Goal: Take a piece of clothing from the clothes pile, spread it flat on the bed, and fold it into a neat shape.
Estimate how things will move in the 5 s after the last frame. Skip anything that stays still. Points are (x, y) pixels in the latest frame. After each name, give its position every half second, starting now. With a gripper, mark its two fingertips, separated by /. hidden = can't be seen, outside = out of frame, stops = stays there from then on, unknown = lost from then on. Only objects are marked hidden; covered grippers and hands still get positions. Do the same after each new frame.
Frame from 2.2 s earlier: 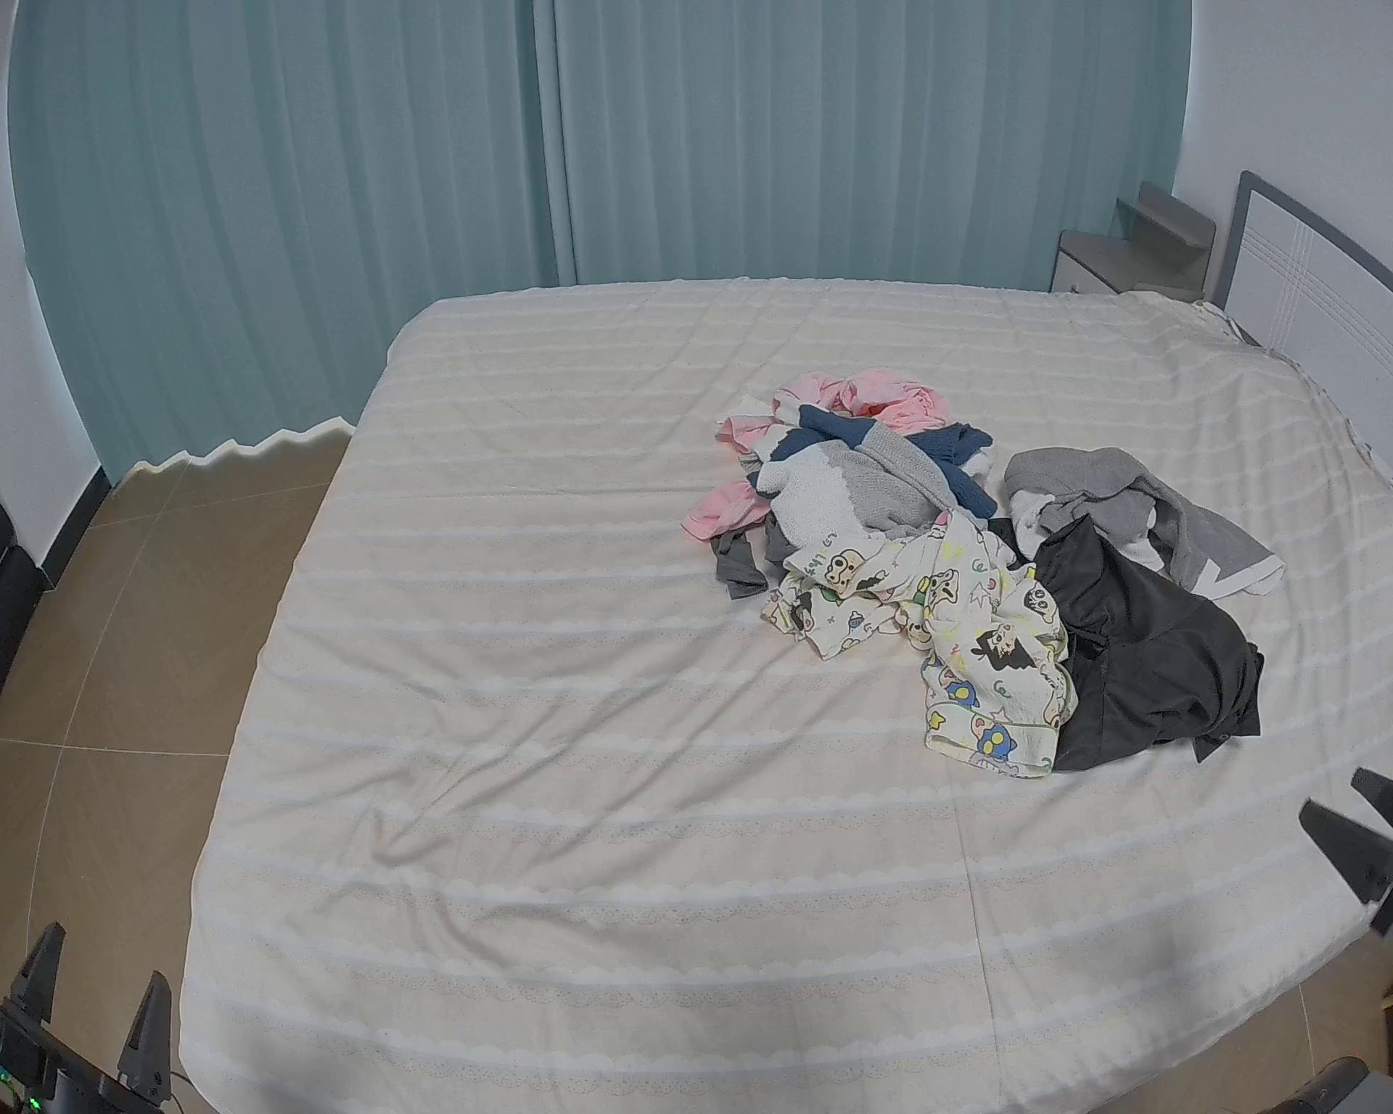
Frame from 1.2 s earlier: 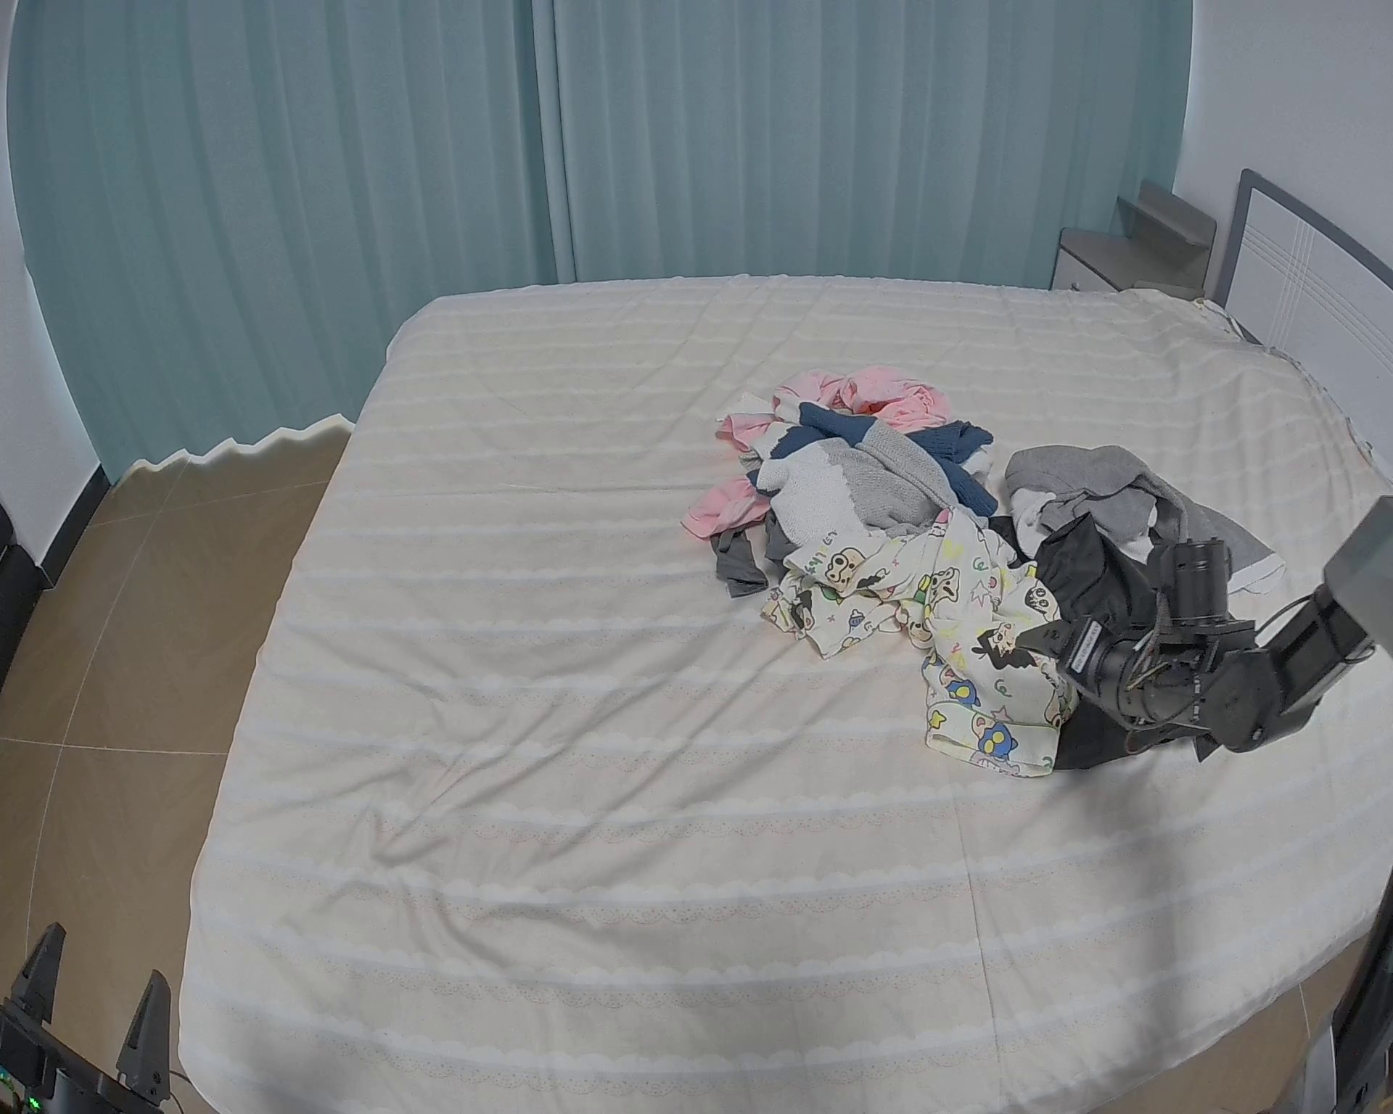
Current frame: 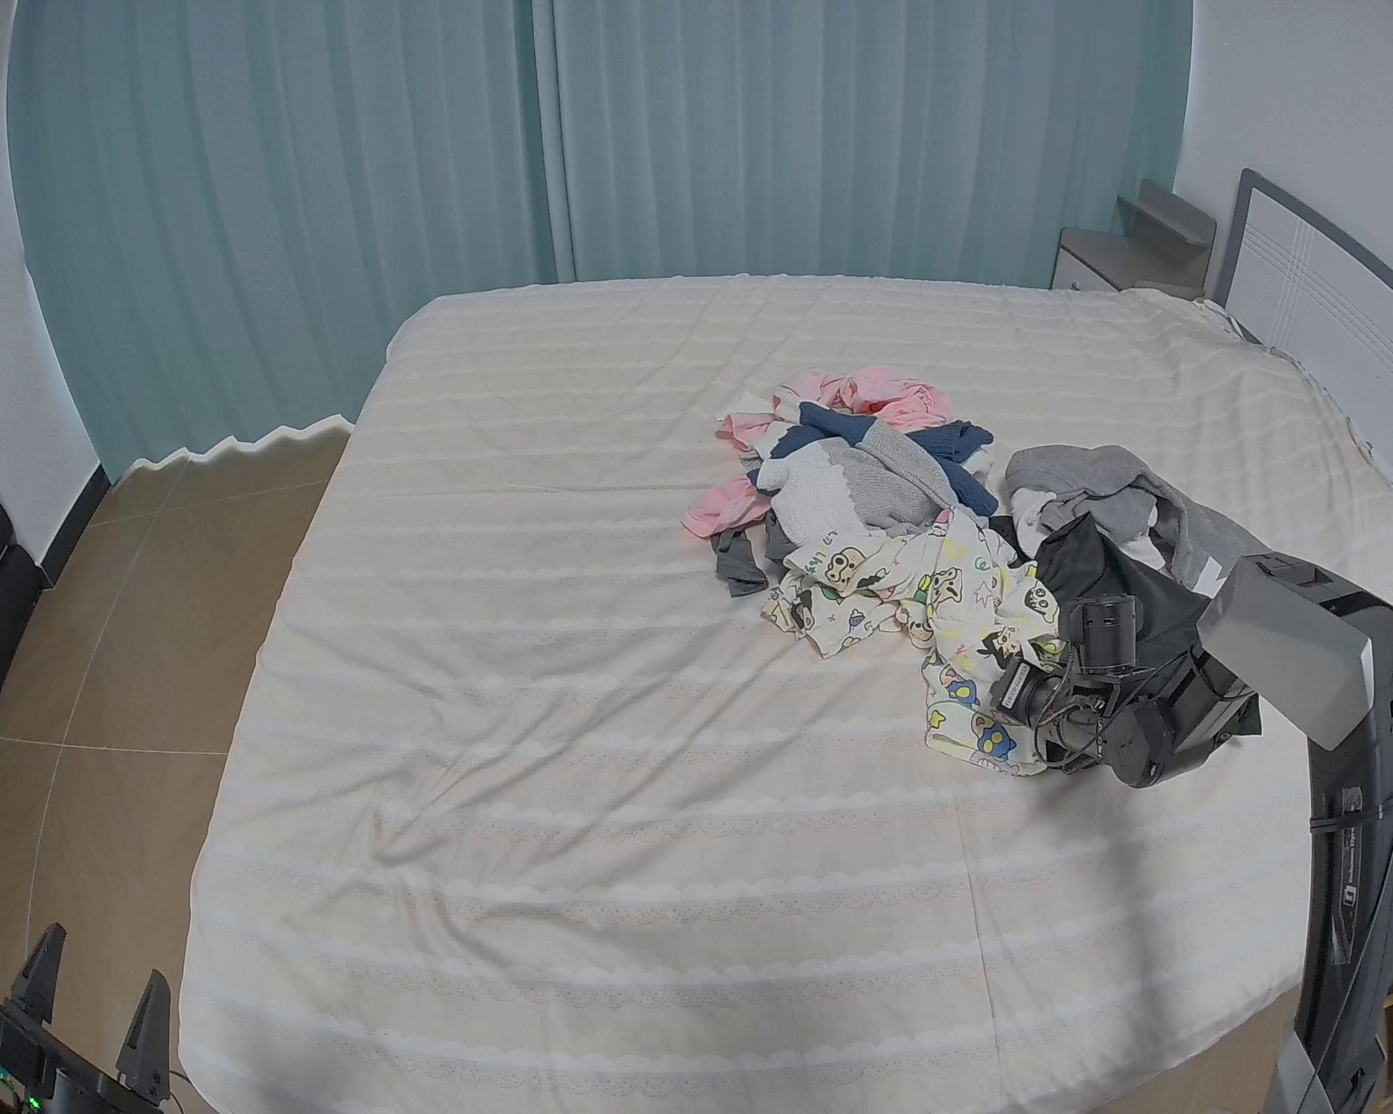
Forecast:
cartoon-print pajama shirt: (945, 620) (951, 627) (972, 627) (997, 646) (1019, 681) (1034, 704) (1039, 707) (1058, 710) (1062, 704) (1061, 689) (1059, 671)
robot's left gripper: (60, 934)/(153, 981) (59, 933)/(154, 982) outside/(74, 940) (91, 815)/(163, 960) (389, 950)/(465, 1091) (554, 951)/(636, 1072) (608, 911)/(710, 1009) (656, 891)/(759, 969) (718, 852)/(828, 903) (737, 916)/(848, 963) (749, 913)/(863, 964)
robot's right gripper: (995, 678)/(1015, 690) (1008, 701)/(1012, 703) (1059, 652)/(1062, 655) (1113, 565)/(1115, 567) (1164, 497)/(1163, 500) (1164, 498)/(1160, 501) (1151, 446)/(1145, 450) (1178, 445)/(1171, 449) (1191, 435)/(1184, 439) (1190, 419)/(1184, 424) (1194, 335)/(1187, 345)

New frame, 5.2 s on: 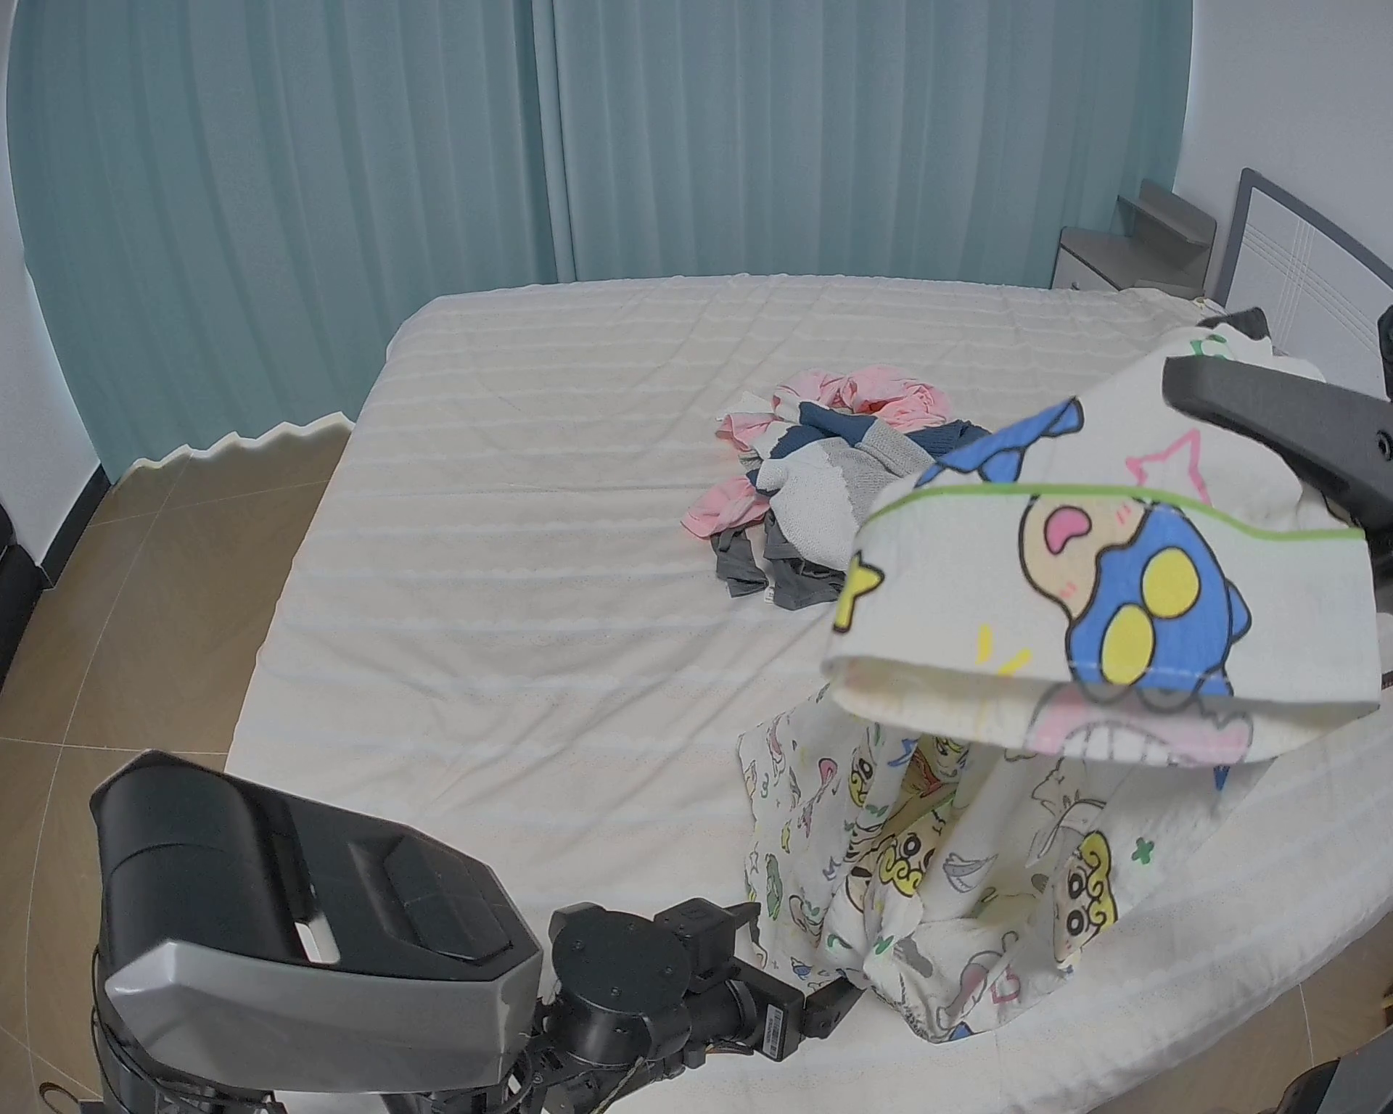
cartoon-print pajama shirt: (1058, 664) (1012, 670) (1028, 683) (1017, 706) (949, 664) (856, 573) (762, 483) (745, 527) (729, 570) (723, 653) (733, 616)
robot's left gripper: (756, 904)/(870, 953) (743, 883)/(858, 927) (756, 882)/(765, 885) (652, 846)/(657, 847) (436, 610)/(441, 610) (307, 404)/(313, 402) (161, 268)/(166, 264) (91, 353)/(95, 350) (68, 396)/(71, 393) (68, 413)/(72, 410) (67, 419)/(71, 416)
robot's right gripper: (1187, 334)/(1179, 345) (1106, 346)/(1099, 358) (1123, 364)/(1117, 374) (1205, 420)/(1204, 427) (1247, 417)/(1246, 423) (1274, 332)/(1274, 338) (1291, 310)/(1289, 317) (1306, 363)/(1304, 369) (1336, 391)/(1333, 397) (1328, 427)/(1325, 432) (1323, 431)/(1319, 436)

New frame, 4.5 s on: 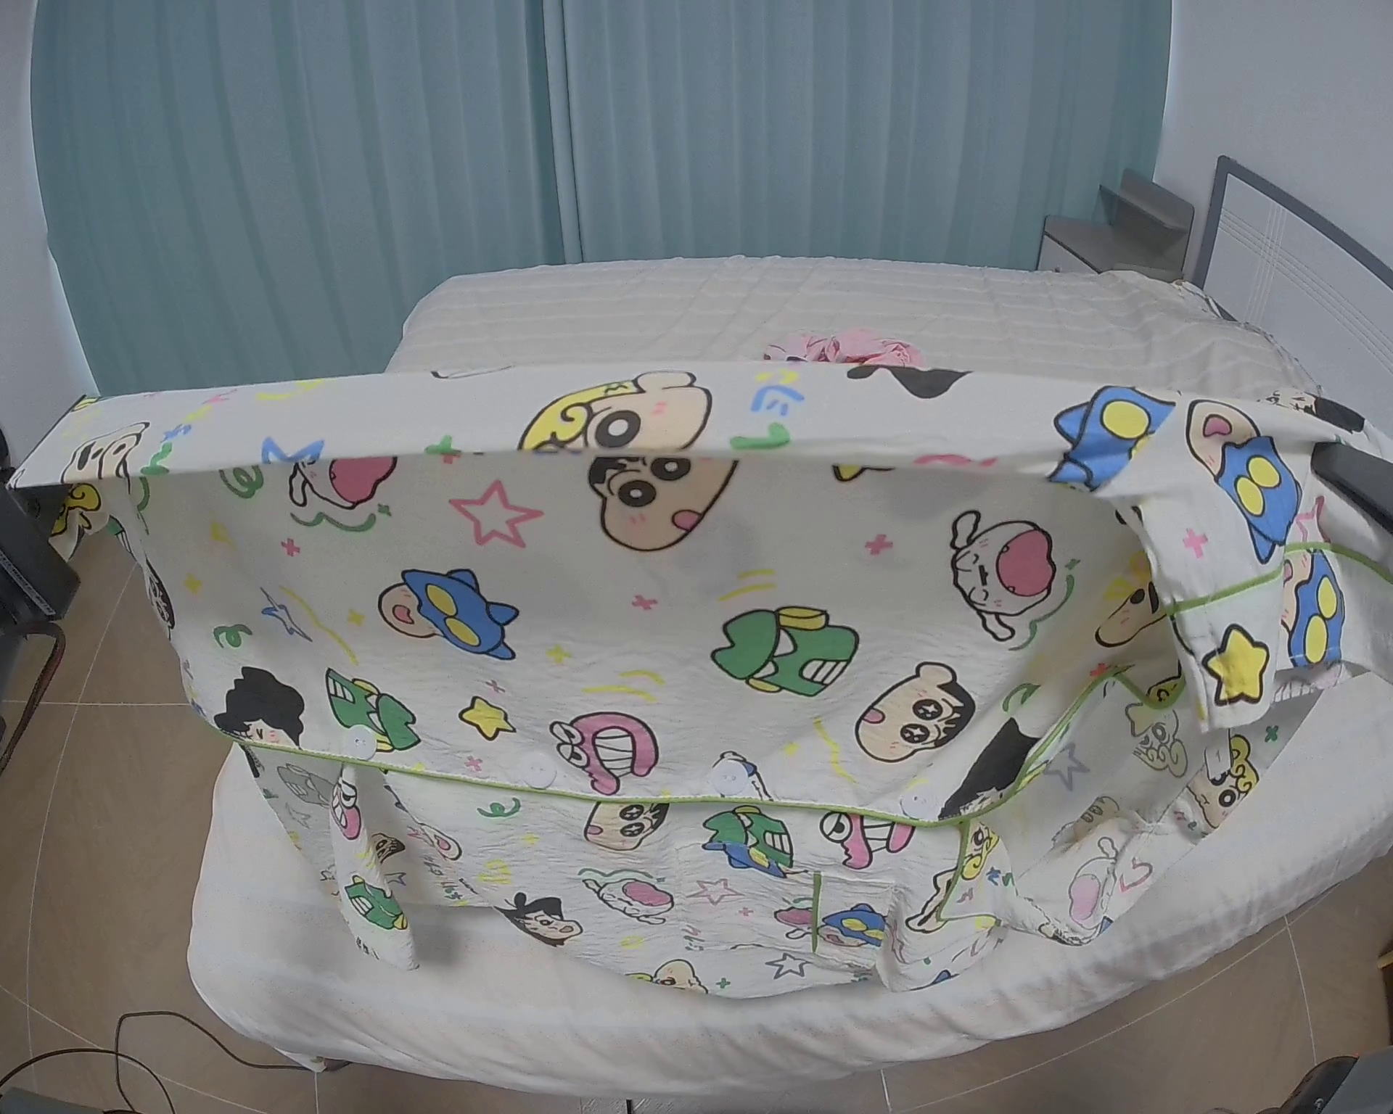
cartoon-print pajama shirt: (723, 653) (733, 616) (739, 641) (740, 666) (733, 754) (724, 811) (716, 836) (708, 860) (703, 877) (699, 889) (695, 901)
robot's left gripper: (68, 413)/(72, 410) (67, 419)/(71, 416) (72, 447)/(75, 444) (66, 495)/(70, 494) (127, 614)/(131, 614) (188, 606)/(193, 606) (262, 602)/(267, 601) (344, 615)/(349, 614) (383, 630)/(388, 629) (401, 671)/(405, 670) (410, 673)/(415, 672)
robot's right gripper: (1328, 427)/(1325, 432) (1323, 431)/(1319, 436) (1321, 437)/(1318, 442) (1314, 467)/(1311, 472) (1252, 532)/(1250, 537) (1143, 580)/(1144, 584) (1085, 558)/(1087, 562) (1016, 579)/(1019, 583) (963, 621)/(966, 624) (944, 645)/(947, 648) (929, 652)/(932, 655)

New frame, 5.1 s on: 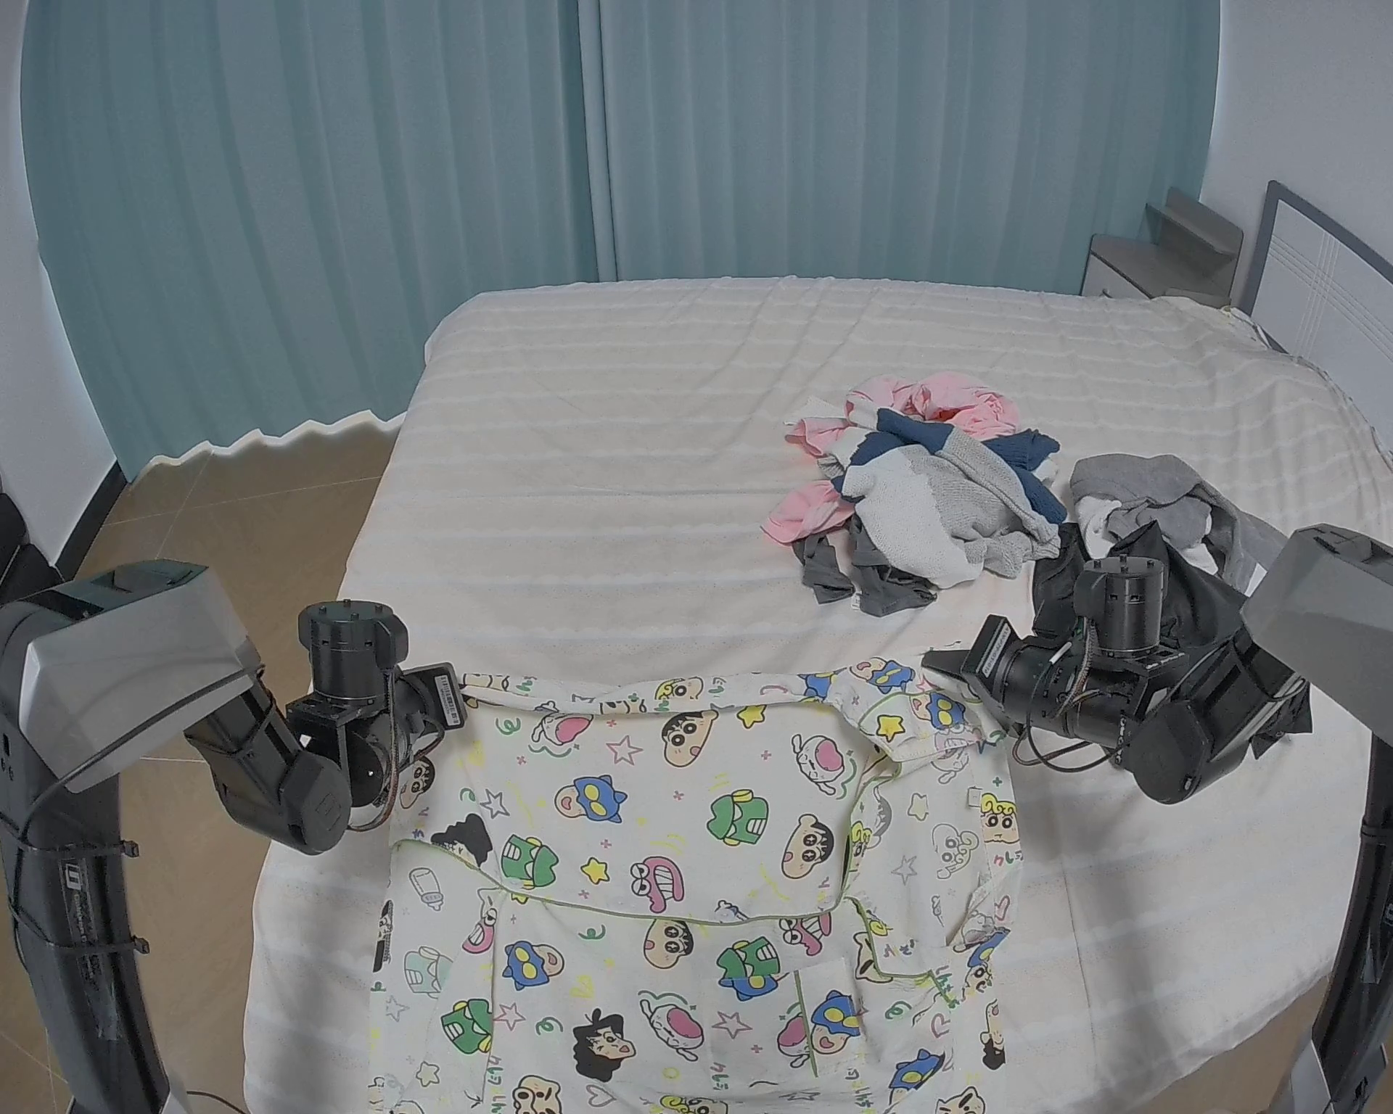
robot's left gripper: (413, 671)/(417, 670) (396, 683)/(460, 667) (331, 637)/(411, 603) (300, 703)/(376, 662) (354, 867)/(408, 801) (355, 862)/(402, 796) (356, 901)/(406, 838) (356, 907)/(407, 845) (356, 906)/(407, 844) (350, 856)/(399, 793) (373, 735)/(435, 681)
robot's right gripper: (925, 649)/(928, 652) (901, 641)/(935, 688) (969, 590)/(997, 667) (969, 606)/(1001, 686) (955, 637)/(1004, 700) (930, 680)/(975, 712) (955, 649)/(957, 651) (943, 544)/(944, 548) (916, 485)/(950, 565) (962, 557)/(1005, 639) (977, 617)/(1029, 701)

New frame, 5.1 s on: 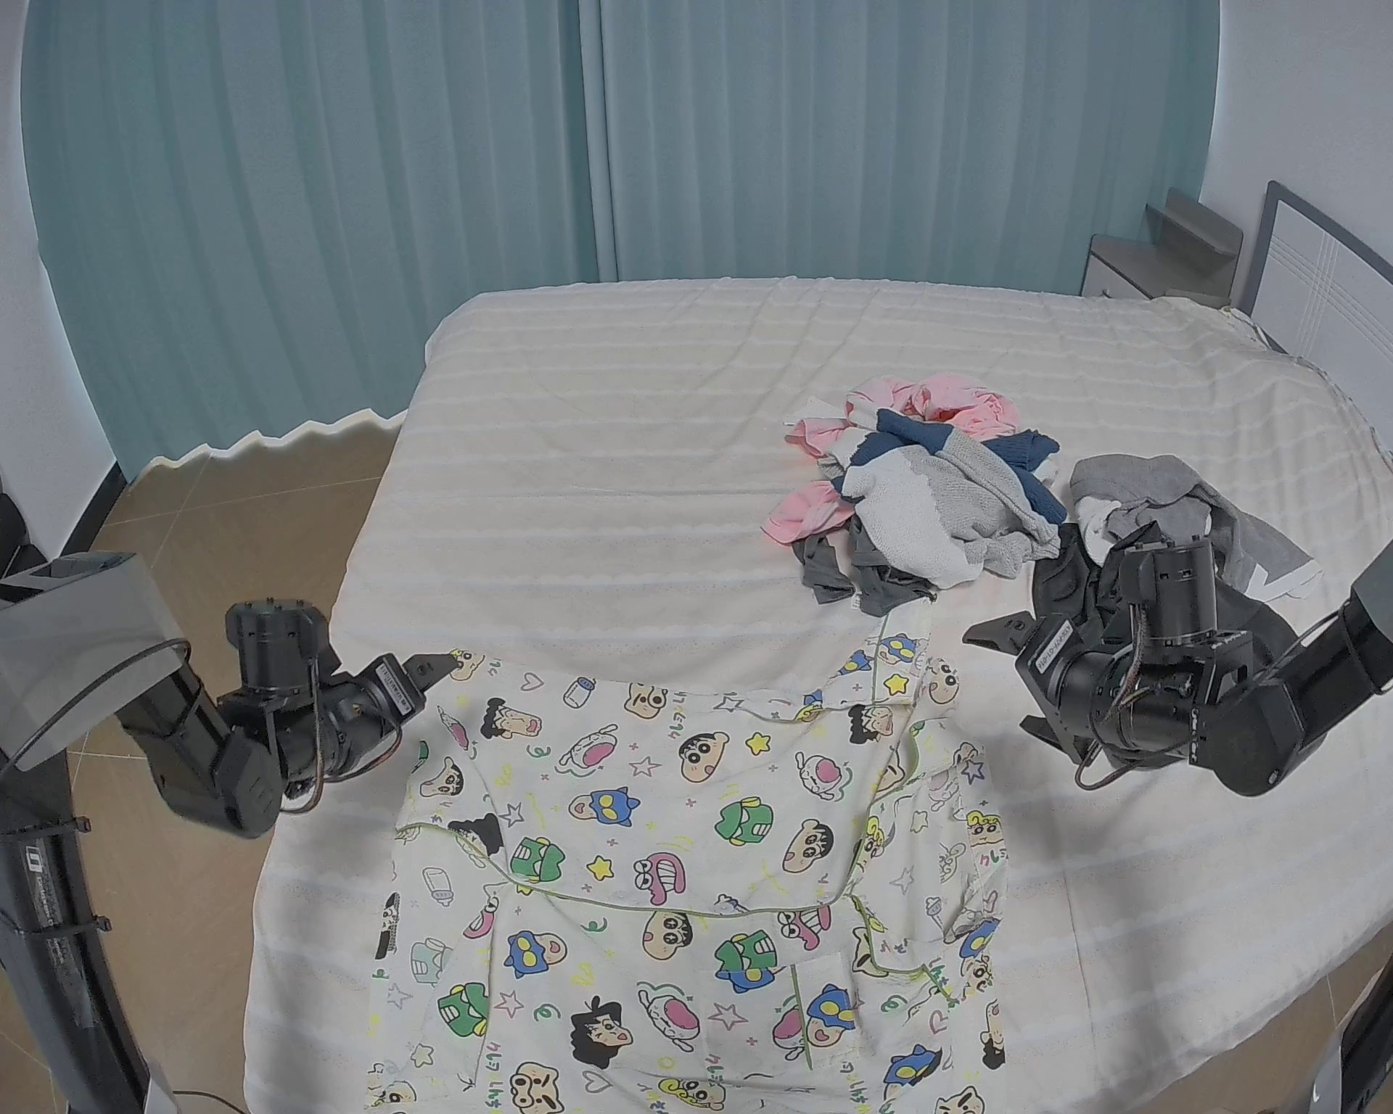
robot's left gripper: (381, 712)/(445, 660) (406, 728)/(472, 691) (425, 743)/(473, 718) (405, 711)/(408, 709) (361, 684)/(364, 682) (329, 694)/(368, 664) (288, 728)/(340, 669) (296, 810)/(324, 724) (299, 824)/(325, 742) (298, 825)/(324, 745) (301, 833)/(328, 756)
robot's right gripper: (969, 626)/(1023, 709) (943, 660)/(1004, 738) (955, 673)/(1016, 750) (977, 695)/(1038, 767) (971, 731)/(1036, 795) (915, 652)/(977, 722) (811, 625)/(870, 707) (768, 636)/(824, 714) (766, 610)/(818, 686) (787, 491)/(830, 571) (802, 533)/(851, 613)

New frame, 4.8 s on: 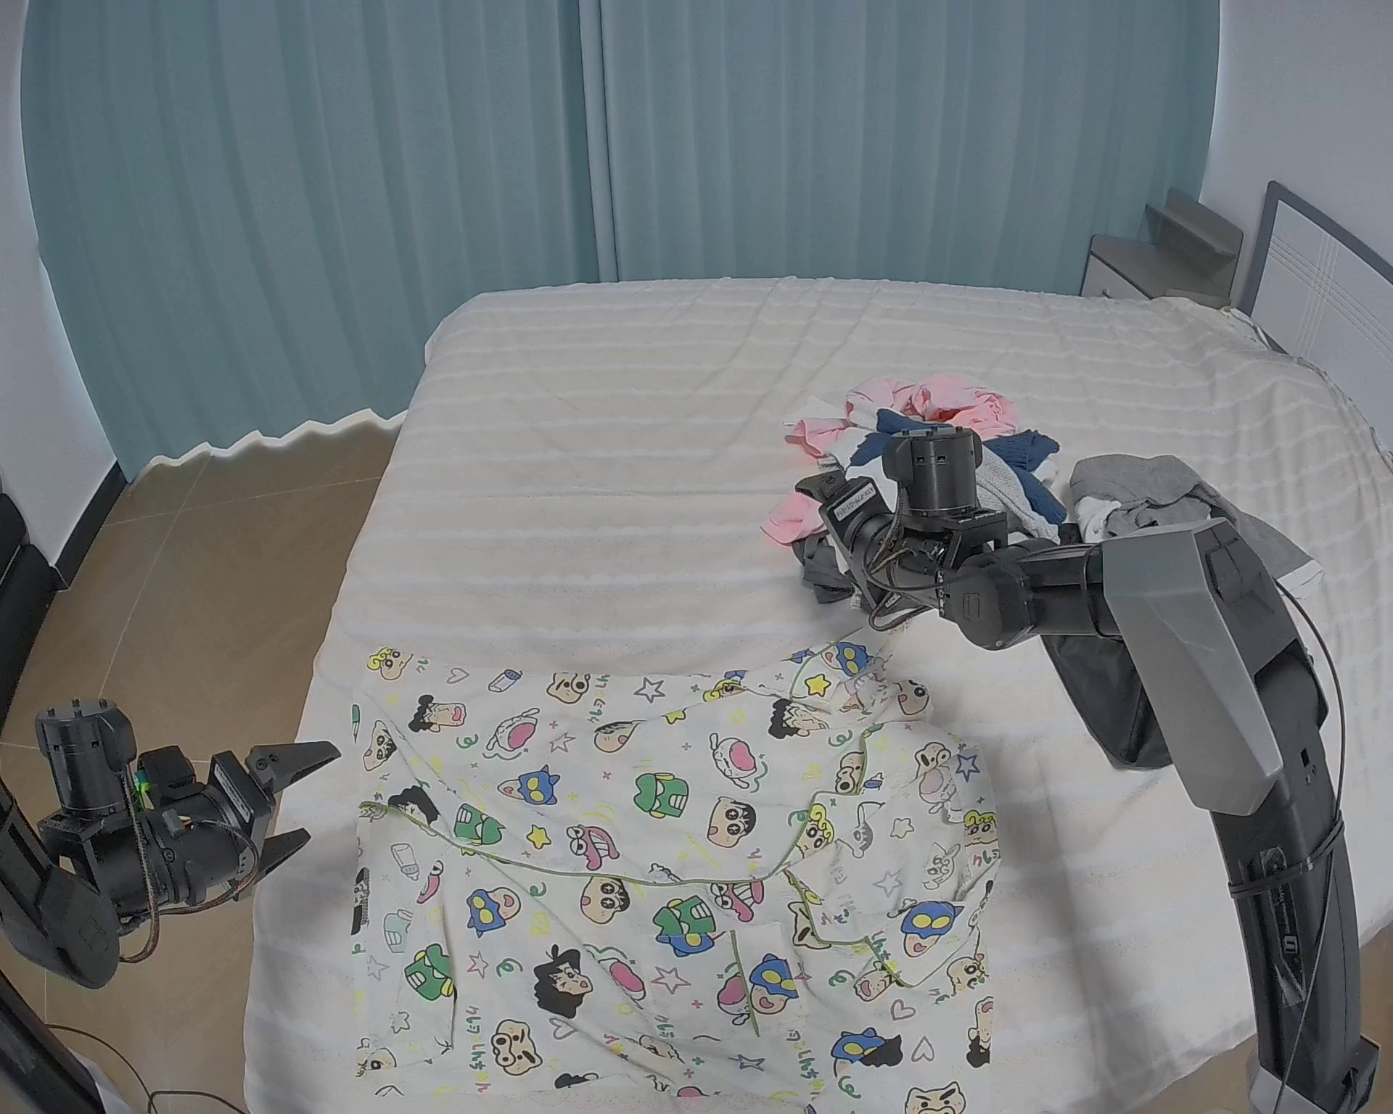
robot's left gripper: (301, 831)/(326, 752) (304, 845)/(334, 773) (308, 853)/(339, 781) (309, 855)/(341, 784) (311, 860)/(343, 788) (313, 865)/(347, 796) (325, 916)/(377, 876) (362, 975)/(427, 942) (403, 1013)/(485, 973) (406, 1002)/(480, 962) (427, 963)/(431, 960)
robot's right gripper: (802, 480)/(847, 561) (786, 599)/(841, 676) (784, 620)/(836, 698) (774, 591)/(820, 670) (807, 552)/(850, 631) (850, 469)/(893, 553) (868, 550)/(928, 625) (923, 656)/(985, 720) (971, 699)/(1021, 765) stops

